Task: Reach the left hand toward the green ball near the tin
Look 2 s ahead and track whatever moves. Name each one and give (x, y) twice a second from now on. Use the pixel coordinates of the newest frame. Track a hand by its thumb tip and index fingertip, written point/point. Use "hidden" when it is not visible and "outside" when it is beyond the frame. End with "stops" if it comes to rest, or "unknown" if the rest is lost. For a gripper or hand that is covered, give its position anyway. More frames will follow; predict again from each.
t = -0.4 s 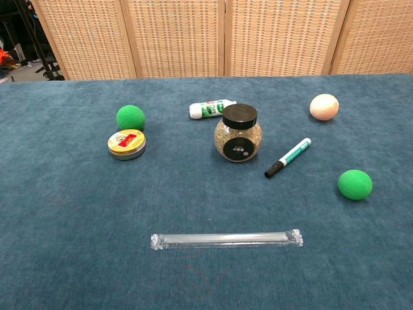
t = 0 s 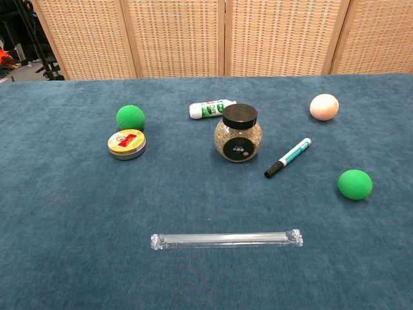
white robot hand: outside outside (0, 65)/(15, 50) (64, 96)/(83, 82) (102, 116)/(124, 101)

